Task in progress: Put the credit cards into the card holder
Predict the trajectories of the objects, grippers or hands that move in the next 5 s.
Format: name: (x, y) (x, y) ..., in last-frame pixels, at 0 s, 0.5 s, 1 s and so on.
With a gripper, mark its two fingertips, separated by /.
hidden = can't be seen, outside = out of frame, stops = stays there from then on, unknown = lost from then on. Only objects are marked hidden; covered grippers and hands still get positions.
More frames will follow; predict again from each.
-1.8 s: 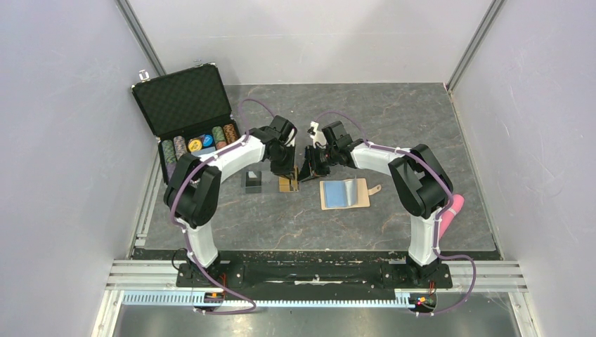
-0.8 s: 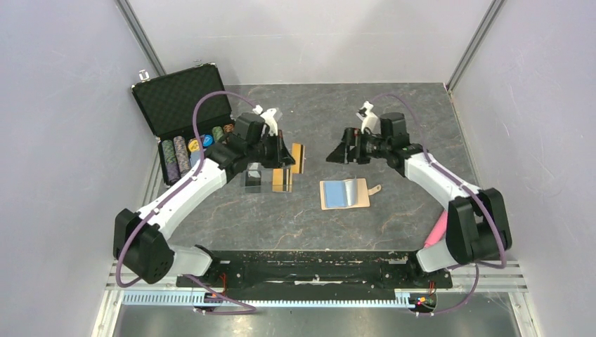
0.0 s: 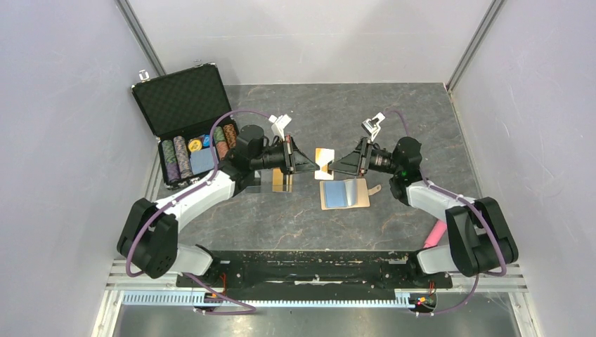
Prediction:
gold credit card: (324, 164) (325, 165) (345, 178) (349, 186) (352, 193) (350, 193) (349, 193) (348, 193) (347, 192) stops
robot's left gripper: (319, 167)/(319, 167) (318, 169)/(320, 168) (320, 181)/(324, 180) (325, 198)/(325, 198) (319, 205)/(319, 205) (319, 204)/(319, 204) (318, 204)/(318, 204) (320, 191)/(321, 191) stops
robot's right gripper: (329, 167)/(329, 167) (328, 167)/(328, 167) (348, 179)/(348, 179) (356, 191)/(356, 191) (355, 192)/(355, 192) (353, 192)/(353, 192) (351, 193)/(351, 193) (351, 192)/(351, 192) (350, 191)/(350, 191) stops

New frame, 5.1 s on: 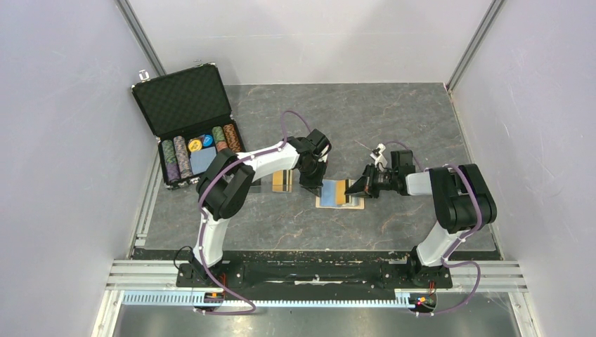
gold credit card: (343, 193) (338, 195) (329, 195) (331, 195) (328, 196) (331, 197) stops
robot's left gripper: (320, 195)/(320, 195) (318, 195)/(318, 195) (317, 196)/(317, 196) (318, 199)/(318, 199) (319, 199)/(319, 199) (318, 189)/(322, 189) (324, 194)/(329, 193) (322, 198)/(329, 197) (324, 200)/(328, 199) (330, 195)/(330, 195) (330, 192)/(335, 191)
robot's right gripper: (346, 193)/(346, 193) (340, 195)/(340, 195) (331, 195)/(331, 195) (331, 191)/(339, 195) (332, 197)/(334, 198) (329, 195)/(339, 197) (337, 193)/(338, 193) (339, 201)/(339, 201) (339, 201)/(339, 201) (338, 199)/(338, 199) (343, 180)/(344, 181)

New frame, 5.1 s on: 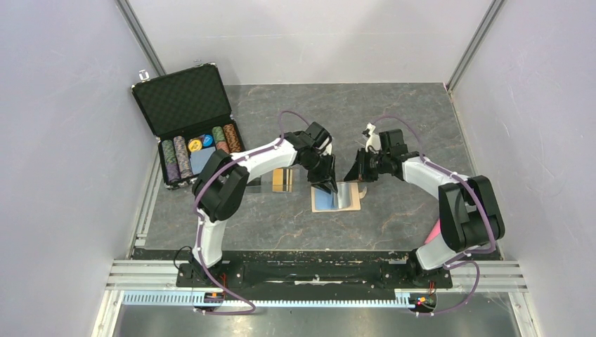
gold credit card: (281, 180) (281, 180) (281, 180) (281, 180) (281, 180) (283, 180) (291, 180) stops
robot's left gripper: (332, 192)/(337, 192) (345, 200)/(351, 200) (353, 199)/(360, 197) (321, 160)/(326, 156) (274, 169)/(282, 163) (266, 190)/(276, 186) (284, 186)/(292, 184) (288, 186)/(297, 185) (285, 186)/(293, 185) (289, 185)/(289, 185) (290, 183)/(290, 183)
robot's right gripper: (345, 180)/(345, 180) (347, 177)/(348, 178) (350, 177)/(352, 178) (338, 177)/(341, 177) (312, 176)/(318, 177) (301, 179)/(308, 180) (301, 181)/(305, 181) stops

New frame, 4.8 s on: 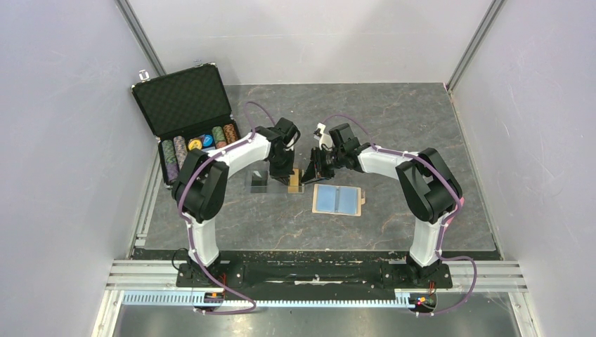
clear tray with card stacks: (277, 181) (277, 181) (281, 182) (283, 182) (284, 182) (284, 182) (284, 185) (284, 186) (284, 186) (284, 186) (282, 193)
robot's left gripper: (289, 184)/(289, 184) (290, 183)/(293, 183) (294, 186)/(295, 186) (298, 185)/(298, 185) (289, 181)/(295, 181) (296, 183)/(297, 183) (297, 184)/(297, 184) (297, 184)/(297, 184) (299, 182)/(301, 182) (300, 182)/(302, 182) (307, 178)/(310, 178)

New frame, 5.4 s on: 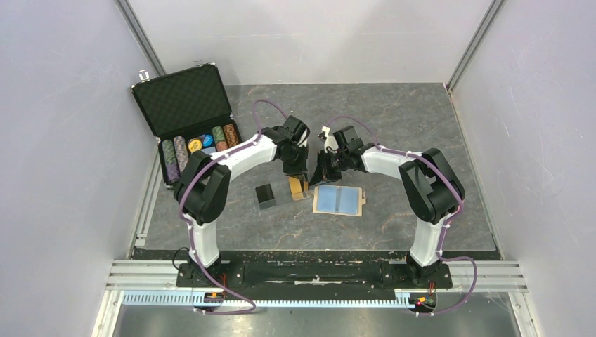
gold credit card: (299, 186) (309, 180) (318, 173) (326, 167) (325, 170) (343, 180) (350, 188) (346, 193) (342, 196) (340, 197) (336, 197)
clear tray with card stacks: (282, 192) (282, 191) (282, 191) (282, 191) (282, 191) (282, 191) (271, 192) (257, 193) stops
robot's left gripper: (307, 180)/(307, 180) (302, 166)/(302, 166) (315, 171)/(315, 171) (322, 165)/(322, 165) (320, 164)/(323, 164) (324, 169)/(327, 169) (312, 188)/(312, 188) (289, 196)/(289, 196) (303, 197)/(303, 197) (307, 199)/(307, 199) (310, 201)/(310, 201)
robot's right gripper: (311, 185)/(312, 185) (307, 171)/(320, 171) (330, 165)/(337, 167) (330, 163)/(330, 164) (328, 166)/(328, 166) (352, 176)/(352, 176) (354, 184)/(354, 184) (347, 188)/(347, 188) (344, 193)/(344, 193) (343, 194)/(343, 194) (339, 194)/(339, 194)

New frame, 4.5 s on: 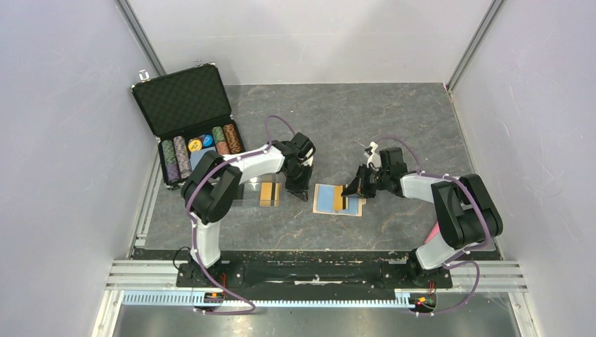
gold credit card: (340, 197) (336, 197) (333, 197) (335, 197) (339, 197) (338, 199) (335, 198) (331, 198) stops
robot's right gripper: (343, 194)/(343, 194) (338, 193)/(338, 193) (335, 194)/(335, 194) (338, 192)/(338, 192) (343, 194)/(343, 194) (340, 196)/(340, 196) (337, 194)/(337, 194) (335, 195)/(335, 195) (328, 195)/(328, 195) (326, 192)/(330, 193) (328, 191)/(335, 193)

